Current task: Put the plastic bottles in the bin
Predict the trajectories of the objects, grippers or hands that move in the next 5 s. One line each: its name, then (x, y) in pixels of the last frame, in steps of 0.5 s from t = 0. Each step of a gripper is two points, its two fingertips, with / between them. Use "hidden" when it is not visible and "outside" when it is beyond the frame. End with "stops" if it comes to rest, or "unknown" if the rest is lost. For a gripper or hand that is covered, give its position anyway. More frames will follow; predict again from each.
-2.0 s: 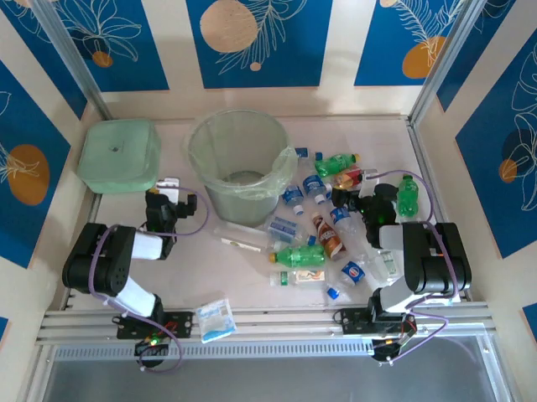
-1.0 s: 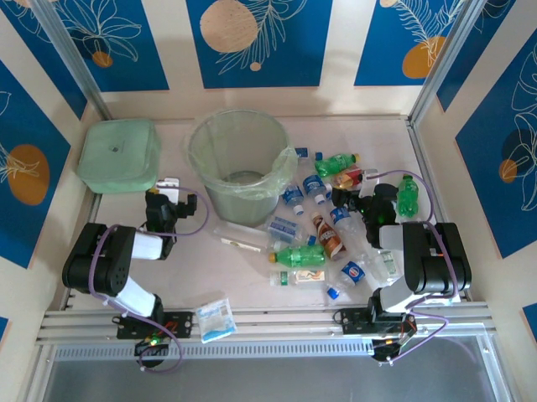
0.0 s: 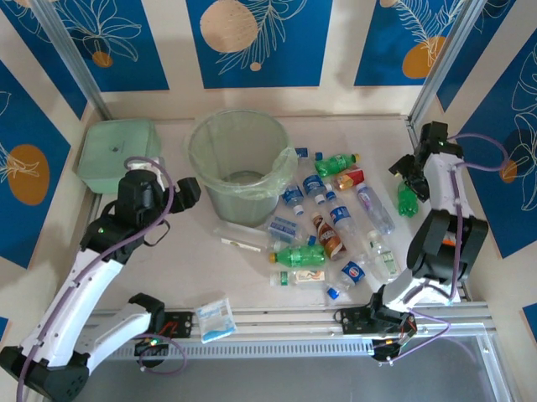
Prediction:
green bottle with yellow cap: (408, 196) (408, 196) (407, 195) (403, 194) (401, 192) (385, 166) (322, 113) (253, 125) (244, 165) (241, 183) (241, 184)
robot's left gripper: (167, 190)/(194, 183) (180, 179)/(208, 173) (186, 178)/(215, 171) (187, 179)/(215, 172) (187, 178)/(215, 171) (189, 177)/(216, 169) (190, 172)/(217, 164) (182, 170)/(209, 161) (182, 169)/(209, 161) (174, 146)/(205, 142) (234, 163)/(260, 173)
robot's right gripper: (399, 177)/(418, 195) (403, 185)/(424, 201) (398, 189)/(418, 203) (396, 193)/(412, 204) (394, 192)/(408, 200) (388, 171)/(402, 179) (314, 99)/(332, 100) (240, 132)/(257, 128) (234, 136)/(260, 129) (292, 118)/(320, 119) (366, 165)/(388, 178)

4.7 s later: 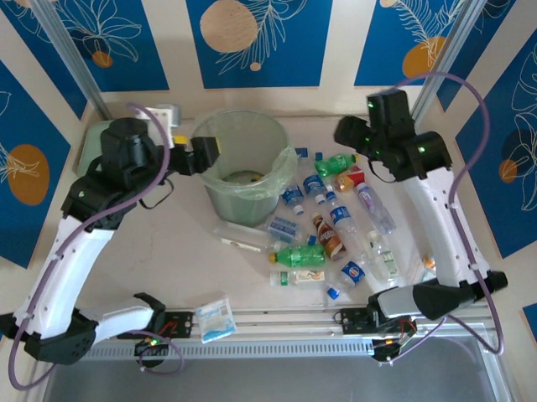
tall clear bluish bottle: (376, 209) (376, 209) (376, 209) (372, 210) (368, 211) (347, 198) (314, 176) (286, 159) (272, 157) (258, 151) (246, 138)
robot's left gripper: (188, 140)/(217, 141) (235, 172)/(260, 182) (224, 176)/(251, 184) (222, 174)/(250, 182) (221, 173)/(250, 181) (223, 167)/(254, 174) (236, 132)/(263, 133) (253, 126)/(275, 123) (232, 112)/(252, 107) (239, 114)/(252, 110) (213, 124)/(232, 118)
robot's right gripper: (343, 131)/(370, 140) (364, 182)/(387, 195) (362, 194)/(385, 205) (362, 200)/(383, 209) (362, 205)/(377, 212) (355, 188)/(369, 194) (309, 161)/(325, 157) (269, 157)/(281, 148) (256, 160)/(268, 151) (242, 152)/(254, 144) (235, 131)/(249, 128)

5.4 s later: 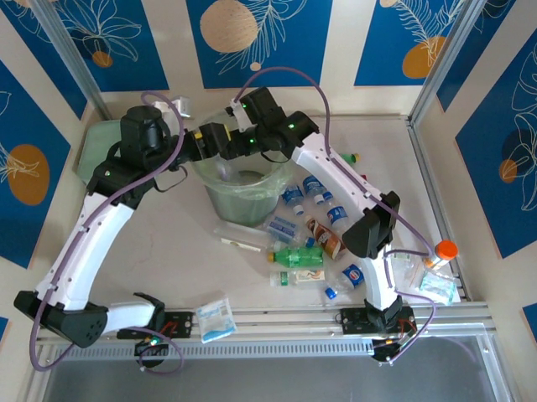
tall clear bluish bottle: (227, 155) (239, 180) stops
bottle with red and gold label: (348, 185) (348, 185) (348, 185) (348, 185) (348, 185) (347, 188) (346, 192) (345, 195) (350, 181) (355, 168) (361, 154)
robot's left gripper: (205, 137)/(226, 131) (193, 156)/(216, 151) (186, 168)/(209, 164) (193, 172)/(216, 168) (197, 174)/(219, 171) (199, 176)/(220, 173) (199, 177)/(221, 173) (200, 175)/(222, 172) (200, 175)/(222, 172) (200, 175)/(223, 172) (213, 160)/(234, 156)
robot's right gripper: (224, 148)/(243, 142) (225, 142)/(246, 134) (335, 104)/(362, 113) (358, 158)/(378, 172) (354, 172)/(372, 187) (352, 177)/(370, 191) (351, 185)/(368, 199) (350, 191)/(365, 204) (354, 186)/(367, 198) (359, 174)/(371, 186) (372, 138)/(385, 153)

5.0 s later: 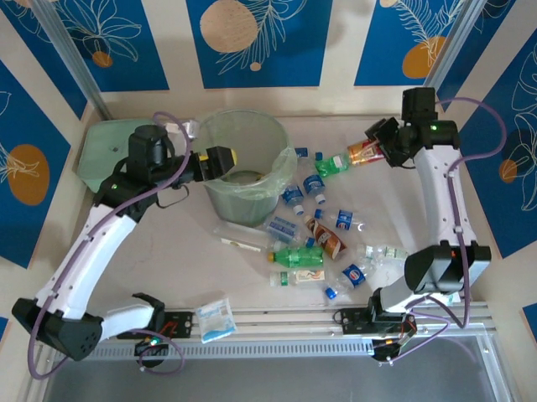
bottle with red and gold label: (361, 154) (335, 141) (309, 128) (293, 121) (285, 121) (249, 126) (237, 157) hidden hidden hidden hidden
robot's left gripper: (213, 160)/(234, 156) (253, 142)/(266, 134) (271, 136)/(276, 130) (273, 138)/(275, 134) (266, 140)/(269, 137) (226, 138)/(233, 137) (210, 161)/(232, 160) (214, 149)/(237, 148) (222, 157)/(241, 157) stops
robot's right gripper: (373, 139)/(385, 154) (331, 107)/(344, 121) (303, 99)/(315, 113) (297, 100)/(308, 114) (306, 94)/(322, 114) (351, 119)/(372, 139) (347, 136)/(370, 153) (340, 147)/(364, 163) (336, 155)/(357, 170) (335, 162)/(352, 176) (338, 165)/(351, 176)

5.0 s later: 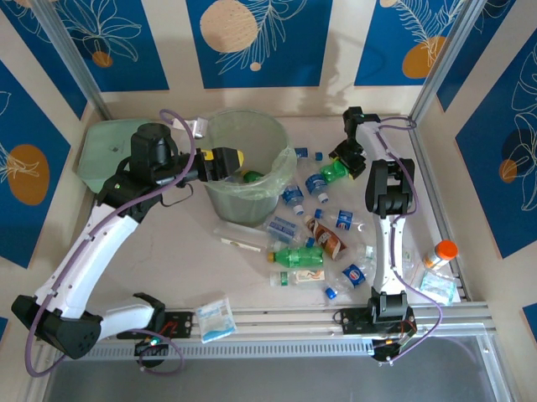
green bottle with yellow cap: (340, 168) (342, 168) (349, 147) (315, 138) (285, 131) (278, 133) (270, 135) (259, 138) (241, 149) (246, 173) (245, 178)
robot's left gripper: (223, 157)/(242, 156) (223, 157)/(242, 156) (228, 151)/(247, 150) (255, 151)/(268, 150) (265, 147)/(275, 146) (269, 149)/(276, 147) (269, 150)/(275, 149) (244, 150)/(256, 149) (231, 164)/(246, 162) (227, 164)/(250, 162) (221, 153)/(243, 153)
robot's right gripper: (338, 165)/(351, 176) (342, 162)/(355, 173) (351, 134)/(365, 148) (310, 109)/(325, 122) (277, 115)/(291, 127) (266, 117)/(279, 129) (263, 114)/(281, 130) (317, 100)/(336, 122) (350, 135)/(368, 158) (344, 146)/(363, 167) (332, 130)/(351, 148)

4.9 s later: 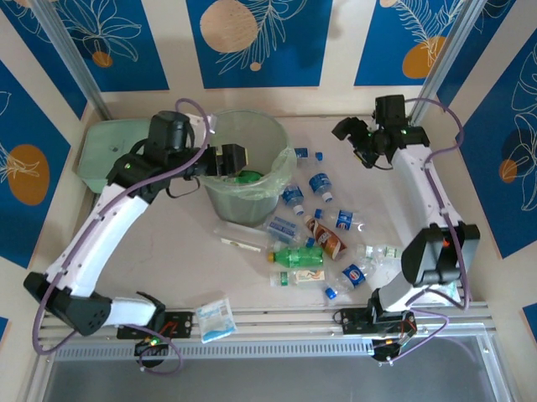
clear bottle with blue cap and blue-red label: (302, 155) (302, 155) (303, 160) (307, 170) (311, 174) (312, 174) (312, 171) (317, 164) (322, 158) (326, 152) (333, 113)
blue-label water bottle with white cap: (342, 219) (342, 219) (344, 222) (349, 230) (355, 234) stops
small blue-label water bottle: (319, 181) (319, 181) (320, 187) (325, 198) (330, 204) stops
small blue-label water bottle: (291, 193) (291, 193) (291, 195) (292, 199) (294, 203) stops
robot's right gripper: (338, 136)/(357, 155) (308, 125)/(328, 136) (283, 143)/(305, 147) (296, 161)/(319, 165) (316, 168)/(339, 173) (313, 163)/(340, 167) (300, 172)/(326, 168) (309, 168)/(332, 166) (316, 165)/(332, 166) (318, 164)/(331, 165) (328, 114)/(343, 119)

